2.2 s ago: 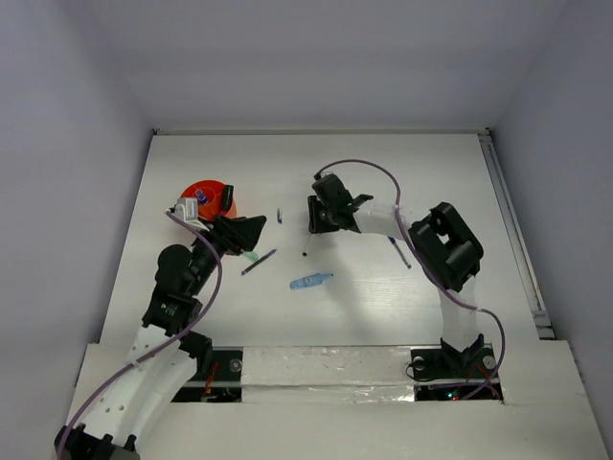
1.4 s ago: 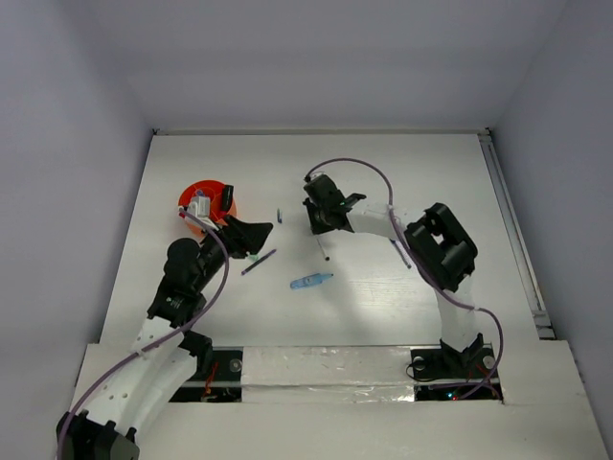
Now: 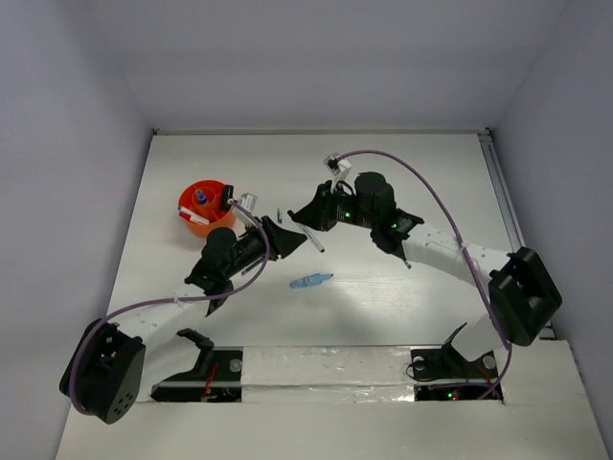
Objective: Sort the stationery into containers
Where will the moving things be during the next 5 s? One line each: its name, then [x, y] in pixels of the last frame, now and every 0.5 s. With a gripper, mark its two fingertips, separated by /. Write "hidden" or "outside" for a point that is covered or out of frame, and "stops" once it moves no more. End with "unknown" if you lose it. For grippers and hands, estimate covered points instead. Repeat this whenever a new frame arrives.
white marker with black cap: [306, 231] [306, 231] [303, 234] [293, 229] [274, 215] hidden hidden hidden hidden [195, 213] [196, 213]
robot's left gripper: [300, 235]/[305, 235] [296, 230]/[305, 233] [300, 228]/[306, 230] [301, 228]/[303, 228] [256, 196]/[259, 194] [182, 189]/[185, 187] [183, 202]/[186, 199] [179, 204]/[188, 194] [210, 185]/[225, 173] [247, 213]/[272, 207] [216, 207]/[242, 209]
robot's right gripper: [292, 217]/[293, 216] [293, 215]/[294, 214] [291, 220]/[293, 219] [291, 220]/[293, 219] [330, 213]/[343, 208] [338, 238]/[352, 233] [340, 236]/[352, 231] [339, 237]/[352, 232] [340, 240]/[350, 237] [321, 247]/[336, 243] [268, 241]/[282, 234]

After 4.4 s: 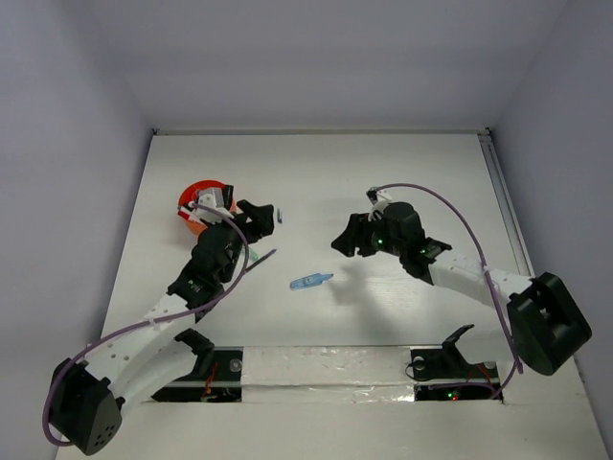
white marker with black cap: [195, 213] [196, 213] [197, 214] [197, 214] [198, 214] [201, 214] [205, 215] stops
robot's left gripper: [246, 212]/[269, 205] [226, 206]/[253, 206] [191, 217]/[222, 216] [185, 222]/[217, 219] [183, 221]/[216, 219] [183, 219]/[217, 216] [185, 214]/[219, 211] [187, 212]/[221, 210] stops
robot's right gripper: [330, 244]/[345, 241] [277, 244]/[291, 238] [243, 253]/[257, 243] [220, 221]/[245, 210] [224, 211]/[248, 205] [230, 184]/[254, 178] [218, 204]/[243, 194] [218, 215]/[241, 205] [228, 196]/[252, 189] [220, 208]/[244, 197] [221, 211]/[244, 202]

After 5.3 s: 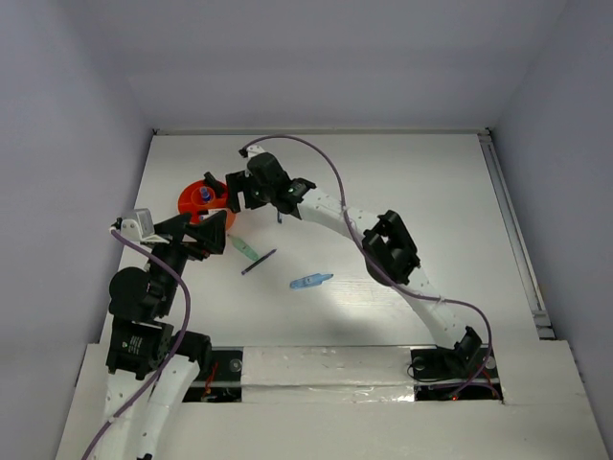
white marker with black cap: [212, 213] [221, 202] stops
green highlighter: [243, 247] [243, 247] [243, 247] [243, 247] [243, 247] [243, 247] [243, 246] [242, 245] [249, 240] [254, 229] [257, 230]
dark purple pen: [259, 262] [259, 262] [259, 262] [259, 262] [259, 262] [259, 262] [259, 262] [259, 262] [272, 279] [278, 287] [279, 288]
robot's left gripper: [190, 211]/[224, 209] [189, 211]/[224, 209] [189, 210]/[223, 208] [189, 210]/[223, 208] [188, 210]/[222, 207] [186, 210]/[220, 207] [185, 210]/[219, 206] [185, 210]/[219, 206] [197, 210]/[229, 206] [230, 232]/[251, 227] [240, 225]/[256, 221]
robot's right gripper: [229, 202]/[252, 194] [231, 189]/[254, 181] [239, 194]/[262, 186] [248, 225]/[260, 218] [243, 254]/[259, 243] [247, 255]/[261, 244] [249, 258]/[259, 249] [251, 255]/[256, 251] [257, 251]/[262, 247] [264, 240]/[270, 236] [267, 247]/[272, 243]

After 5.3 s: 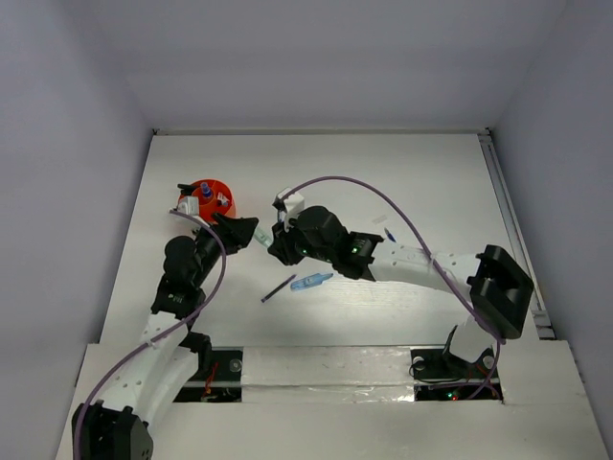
green highlighter: [260, 234] [259, 234] [273, 225] [287, 217] [290, 213] [282, 216] [281, 220] [289, 227] [300, 233] stops
robot's left gripper: [244, 222]/[255, 218] [251, 220]/[254, 218] [244, 220]/[260, 215] [239, 221]/[258, 218] [266, 232]/[280, 236] [272, 225]/[289, 232] [281, 226]/[284, 228] [286, 234]/[289, 235] [299, 243]/[303, 245] stops
robot's right gripper: [268, 248]/[273, 244] [268, 247]/[273, 243] [277, 261]/[282, 256] [290, 241]/[295, 237] [305, 230]/[310, 227] [301, 233]/[305, 230] [301, 237]/[305, 234] [308, 235]/[312, 232] [308, 200]/[313, 198] [303, 200]/[309, 198] [301, 207]/[306, 204]

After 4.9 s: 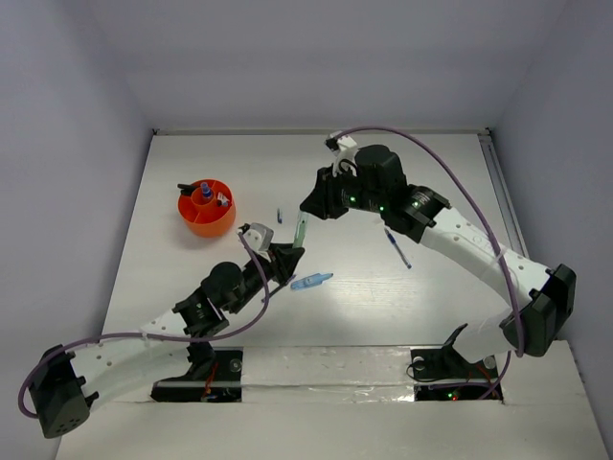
green highlighter: [300, 234] [297, 235] [294, 239] [288, 243] [285, 233] [272, 202] [223, 193] hidden hidden hidden hidden
robot's left gripper: [299, 244]/[302, 246] [297, 240]/[301, 242] [294, 244]/[298, 246] [285, 247]/[289, 249] [285, 248]/[289, 250] [280, 211]/[284, 211] [218, 205]/[221, 202] [204, 213]/[207, 210] [210, 209]/[213, 206] [207, 210]/[210, 208] [205, 211]/[211, 206]
robot's right gripper: [301, 207]/[306, 204] [297, 218]/[302, 216] [294, 226]/[298, 223] [286, 233]/[291, 231] [288, 232]/[292, 230] [327, 226]/[338, 222] [346, 244]/[358, 240] [344, 250]/[355, 246] [342, 253]/[353, 248] stops

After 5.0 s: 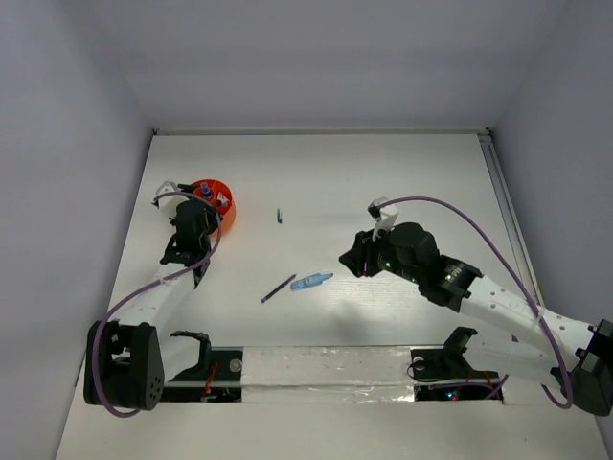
robot's left gripper: [205, 211]/[211, 206] [203, 213]/[212, 204] [247, 208]/[257, 204] [271, 229]/[282, 228] [267, 233]/[279, 233] [267, 235]/[279, 236] [264, 234]/[277, 235] [263, 233]/[276, 234] [265, 234]/[277, 235] [266, 234]/[279, 235] [275, 238]/[287, 240]
robot's right gripper: [339, 256]/[349, 251] [339, 258]/[347, 253] [330, 277]/[340, 272] [310, 291]/[330, 286] [303, 271]/[324, 267] [299, 264]/[318, 259] [294, 285]/[320, 275] [290, 286]/[311, 280] [307, 287]/[322, 284] [316, 288]/[323, 287] [323, 284]/[330, 282]

